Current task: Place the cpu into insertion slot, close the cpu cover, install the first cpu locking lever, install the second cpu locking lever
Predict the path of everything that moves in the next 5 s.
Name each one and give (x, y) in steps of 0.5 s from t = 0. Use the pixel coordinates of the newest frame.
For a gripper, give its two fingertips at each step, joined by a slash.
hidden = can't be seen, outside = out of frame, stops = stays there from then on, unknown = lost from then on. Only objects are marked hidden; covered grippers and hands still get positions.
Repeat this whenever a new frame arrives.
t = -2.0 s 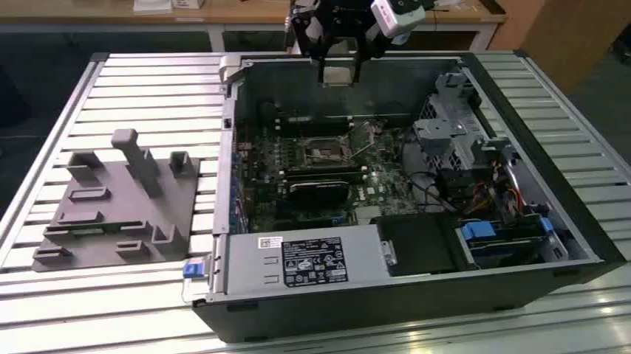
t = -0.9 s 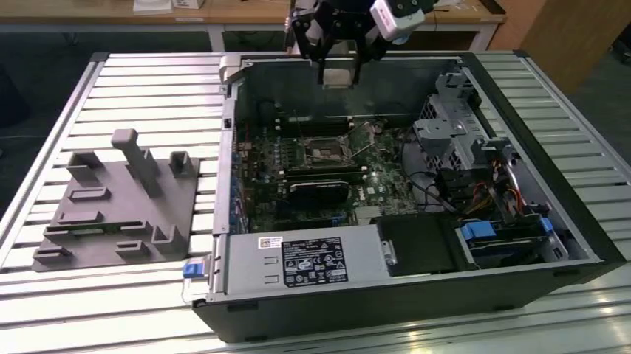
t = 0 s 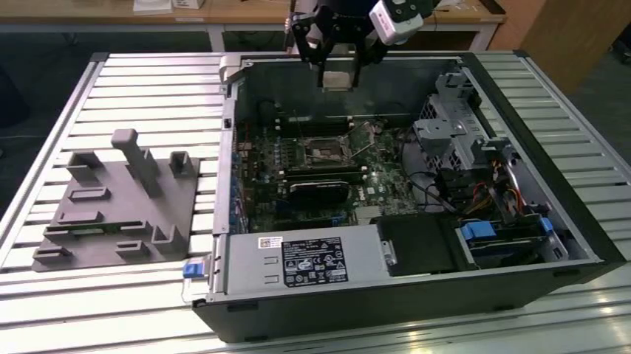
silver square CPU: (336, 80) (336, 82) (336, 84) (335, 86) (335, 88) (335, 89) (335, 92) (335, 94) (334, 95) stops
gripper: (350, 90)/(322, 90) (350, 92)/(321, 92) (349, 94)/(321, 94) (349, 96)/(321, 96) (349, 97)/(321, 98) (349, 99)/(321, 99) (348, 101)/(321, 101) (348, 103)/(321, 103) (348, 104)/(321, 105) stops

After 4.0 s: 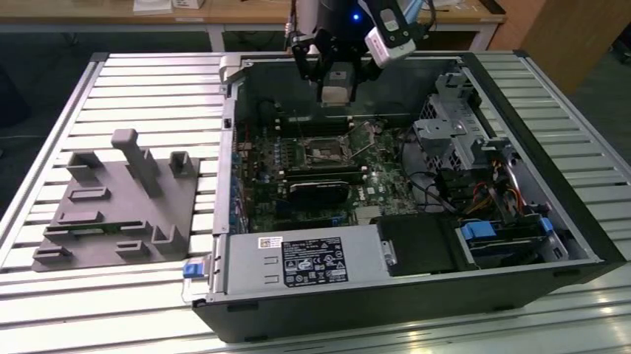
silver square CPU: (334, 95) (334, 98) (334, 100) (334, 103) (333, 105) (333, 108) (333, 110) stops
gripper: (348, 104)/(321, 105) (347, 106)/(320, 106) (347, 108)/(320, 109) (346, 111)/(320, 111) (346, 113)/(320, 114) (345, 116)/(319, 116) (345, 119)/(319, 120) stops

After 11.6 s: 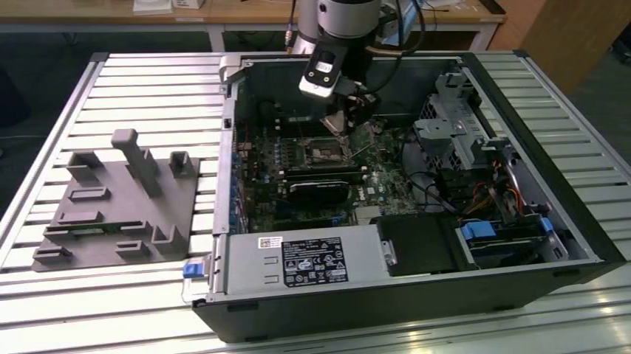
silver square CPU: (337, 123) (337, 123) (337, 124) (337, 125) (338, 125) (338, 126) (338, 129) (337, 132) (336, 134) stops
gripper: (348, 137)/(333, 121) (347, 138)/(334, 122) (347, 139)/(335, 122) (347, 141)/(336, 123) (346, 142)/(338, 124) (345, 143)/(339, 125) (344, 145)/(339, 127) (343, 148)/(338, 130) stops

